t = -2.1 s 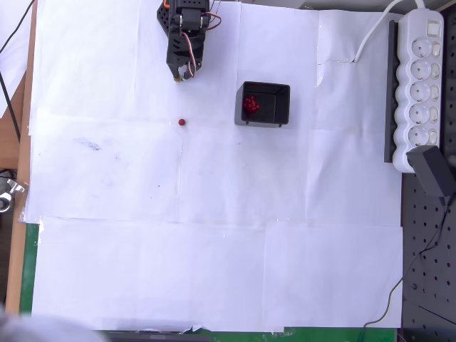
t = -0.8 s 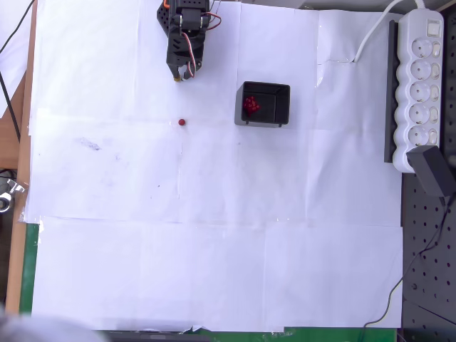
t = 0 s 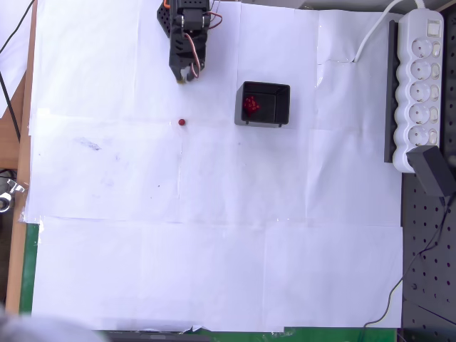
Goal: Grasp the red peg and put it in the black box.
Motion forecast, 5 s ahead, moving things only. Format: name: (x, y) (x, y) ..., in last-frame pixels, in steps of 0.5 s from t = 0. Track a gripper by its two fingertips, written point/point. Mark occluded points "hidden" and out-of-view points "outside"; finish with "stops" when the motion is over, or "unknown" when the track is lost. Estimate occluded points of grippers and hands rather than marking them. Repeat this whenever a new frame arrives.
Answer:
black robot gripper: (180, 82)/(185, 81) (180, 100)/(185, 99) (179, 118)/(185, 118) (179, 125)/(185, 125) (180, 129)/(185, 129) (181, 134)/(198, 131) (180, 134)/(225, 127) (170, 129)/(228, 111) (166, 123)/(223, 109) (169, 121)/(225, 105) (171, 121)/(226, 104)

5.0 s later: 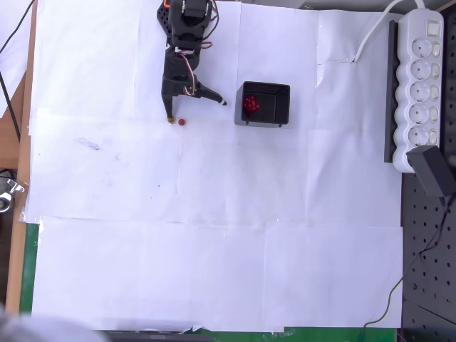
small red peg: (182, 122) (182, 122) (182, 122) (182, 122) (182, 122) (182, 122) (180, 122) (177, 121) (174, 121) (171, 120) (160, 118)
black robot gripper: (171, 121)/(226, 104) (170, 121)/(226, 103) (171, 123)/(224, 105) (170, 123)/(219, 111) (171, 123)/(207, 119) (171, 124)/(200, 123) (170, 124)/(193, 124) (170, 123)/(185, 124) (169, 123)/(179, 124) (166, 122)/(175, 123) (155, 120)/(164, 122)

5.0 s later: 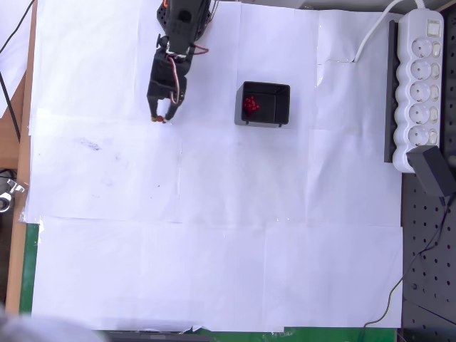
small red peg: (160, 118) (197, 95) (254, 108) (258, 105) stops
black robot gripper: (155, 120)/(164, 122) (191, 98)/(202, 98) (247, 108)/(259, 107) (255, 103)/(265, 101) (233, 108)/(241, 106) (203, 115)/(209, 113) (180, 110)/(186, 109) (176, 93)/(181, 92) (179, 84)/(183, 84) (179, 80)/(184, 80) (179, 80)/(184, 80)

